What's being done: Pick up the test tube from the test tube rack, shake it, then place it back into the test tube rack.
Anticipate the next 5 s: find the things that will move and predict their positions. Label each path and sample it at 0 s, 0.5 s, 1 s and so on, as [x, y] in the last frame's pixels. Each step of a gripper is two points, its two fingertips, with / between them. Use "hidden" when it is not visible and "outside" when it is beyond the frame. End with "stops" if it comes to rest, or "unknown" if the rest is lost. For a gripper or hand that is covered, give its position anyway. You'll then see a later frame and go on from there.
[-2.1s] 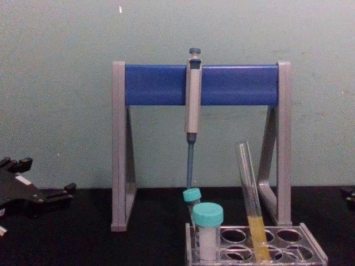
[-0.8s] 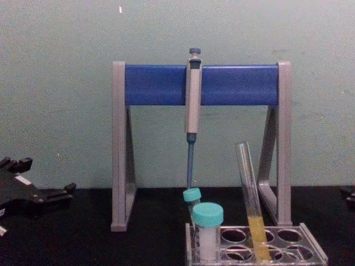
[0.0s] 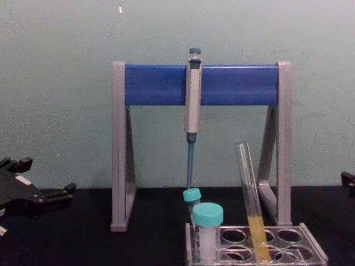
robot's right gripper: [347, 177]/outside [318, 164]/outside [279, 169]/[312, 145] [253, 167]/[283, 147] [237, 175]/[266, 155] [231, 180]/[260, 162] [231, 182]/[260, 165] [232, 182]/[261, 165] [233, 180]/[259, 165] [239, 176]/[253, 168] [244, 174]/[251, 170]

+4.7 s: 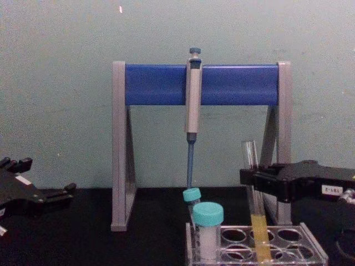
glass test tube with yellow liquid: [257, 203] [257, 203] [261, 180] [267, 153] [281, 117] [279, 116] [287, 122] [313, 129] [287, 121] [284, 129] [303, 130]
robot's right gripper: [243, 175]/[251, 170] [244, 174]/[251, 170] [246, 167]/[252, 163] [259, 109]/[266, 106] [277, 82]/[285, 80] [274, 81]/[283, 79] [265, 76]/[271, 74] [306, 92]/[312, 88] [284, 82]/[291, 79] [265, 78]/[271, 77] [307, 100]/[311, 97]

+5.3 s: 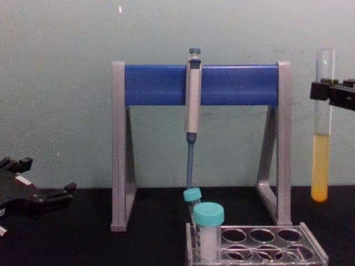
glass test tube with yellow liquid: [322, 125] [285, 113] [280, 124] [288, 130] [289, 125] [289, 127] [284, 134] [273, 143] [268, 155] [267, 166] [265, 174]
robot's right gripper: [314, 88]/[320, 85] [279, 76]/[286, 74] [262, 76]/[267, 74] [307, 91]/[312, 87] [290, 88]/[298, 85] [278, 84]/[284, 82] [276, 94]/[283, 90] [264, 106]/[271, 102] [261, 124]/[268, 119] [258, 133]/[265, 128] [258, 138]/[265, 133]

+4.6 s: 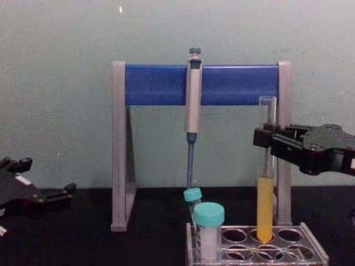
glass test tube with yellow liquid: [266, 168] [265, 176] [263, 184] [261, 191] [259, 198] [258, 203] [259, 205] [260, 205] [254, 205] [251, 205] [251, 205]
robot's right gripper: [258, 134]/[264, 129] [258, 140]/[264, 136] [256, 148]/[262, 143] [252, 160]/[258, 155] [249, 169]/[255, 164] [248, 175]/[254, 170] [249, 178]/[255, 173] [250, 178]/[256, 173] [246, 181]/[257, 171] [239, 186]/[262, 166] [244, 171]/[271, 150]

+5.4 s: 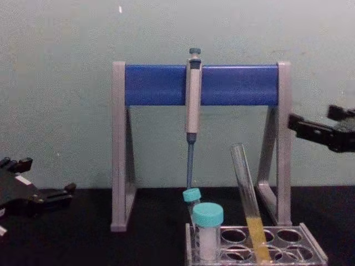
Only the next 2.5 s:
robot's right gripper: [290, 119]/[329, 109] [310, 181]/[352, 167] [311, 187]/[352, 173] stops

